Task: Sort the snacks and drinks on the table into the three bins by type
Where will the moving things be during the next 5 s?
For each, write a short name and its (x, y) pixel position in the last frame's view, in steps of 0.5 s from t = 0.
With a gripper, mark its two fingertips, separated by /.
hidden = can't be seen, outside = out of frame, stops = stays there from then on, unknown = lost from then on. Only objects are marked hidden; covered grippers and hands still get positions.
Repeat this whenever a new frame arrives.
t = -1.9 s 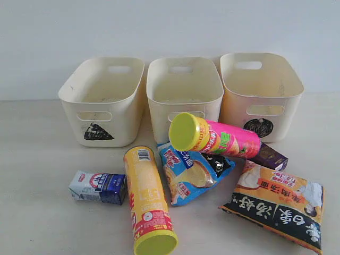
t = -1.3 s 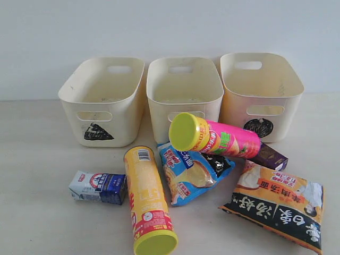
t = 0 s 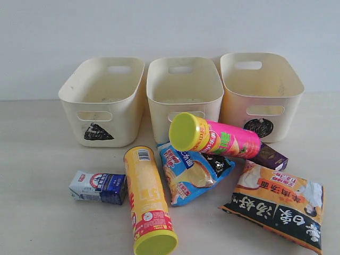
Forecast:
orange and black noodle packet: (277, 203) (277, 203) (277, 203) (277, 203) (268, 203) (257, 203) (243, 203) (232, 204) (243, 193) (267, 175) (292, 119)
yellow chip can: (149, 199) (149, 199) (149, 199) (149, 199) (149, 199) (149, 199) (146, 199) (142, 198) stops
blue noodle packet: (191, 169) (191, 169) (191, 169) (191, 169) (191, 169) (191, 169) (186, 168) (180, 165) stops
robot's right gripper: outside (323, 136)/(324, 136) (319, 177)/(339, 194) (301, 183)/outside (280, 180)/(311, 213) (273, 183)/(300, 215) (242, 197)/(275, 218) (248, 211)/(259, 218) (266, 206)/(278, 210) (292, 160)/(294, 160) (298, 95)/(298, 95)

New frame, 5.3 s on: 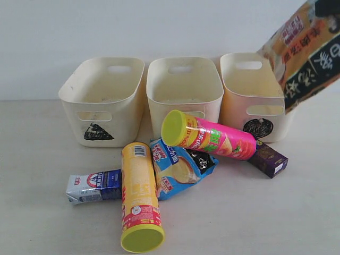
orange and black noodle packet: (307, 53) (286, 43) (275, 69) (270, 84) stops
robot's right gripper: (313, 11)/(313, 11) (285, 6)/(285, 6) (277, 35)/(277, 35) (263, 27)/(295, 25) (280, 5)/(280, 5) (270, 84)/(270, 84) (249, 175)/(278, 171) (168, 211)/(215, 199) (265, 152)/(266, 152) outside outside

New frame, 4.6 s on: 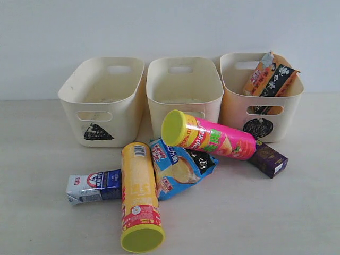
yellow chip can: (140, 197) (140, 197) (140, 197) (140, 197) (140, 197) (140, 197) (140, 197) (140, 197) (141, 197) (141, 197) (142, 185)
robot's left gripper: outside outside outside outside outside outside outside/(14, 91) (61, 161)/(102, 145) (87, 204)/(136, 194) (118, 223)/(163, 209) (129, 225)/(161, 213)

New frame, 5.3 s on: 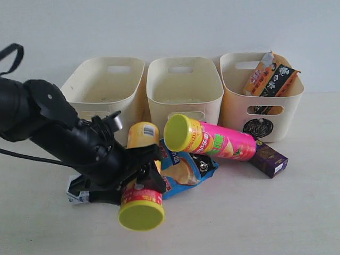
yellow chip can: (142, 176) (138, 124) (42, 5) (63, 11) (81, 28) (99, 67) (108, 103) stops
pink chip can: (209, 139) (219, 147) stops
robot's left gripper: (130, 205)/(162, 193) (117, 141)/(151, 127) outside (52, 7)/outside (70, 33)/(98, 28) (77, 72)/(108, 69) (85, 29)/(89, 28) (67, 25)/(69, 25) (86, 65)/(88, 64) (130, 120)/(160, 124) (150, 141)/(193, 135)

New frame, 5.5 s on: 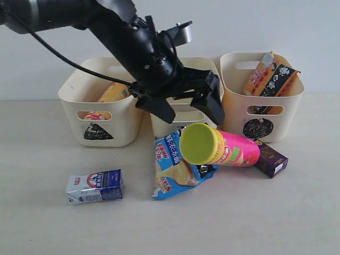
pink chip can: (219, 147) (219, 147) (220, 147) (205, 102) (180, 25) (88, 8) (95, 30) (103, 64) (104, 89) (110, 91) (117, 93)
robot's left gripper: (175, 121)/(222, 123) (183, 138)/(229, 139) (194, 158)/(226, 159) (196, 134)/(229, 134) (139, 34)/(176, 38) (46, 5)/(83, 6) (83, 48)/(112, 48) (86, 80)/(114, 80) (74, 69)/(110, 68) (77, 29)/(79, 29) outside

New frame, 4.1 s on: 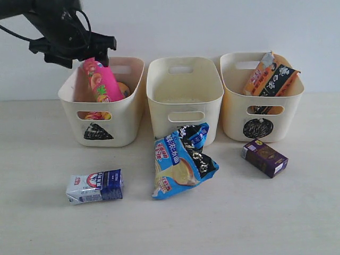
pink chip can: (105, 89) (111, 91) (118, 93) (121, 95) stops
blue and white milk carton: (95, 186) (95, 186) (95, 186) (95, 186) (95, 186) (95, 186) (95, 186) (96, 183) (109, 129) (135, 82) (164, 43)
robot's left gripper: (74, 64)/(105, 63) (74, 20)/(76, 20) outside outside outside/(1, 144) (53, 194)/(69, 217) (87, 148)/(96, 192) (91, 172)/(96, 204) (101, 136)/(111, 153) (118, 13)/(136, 10) outside

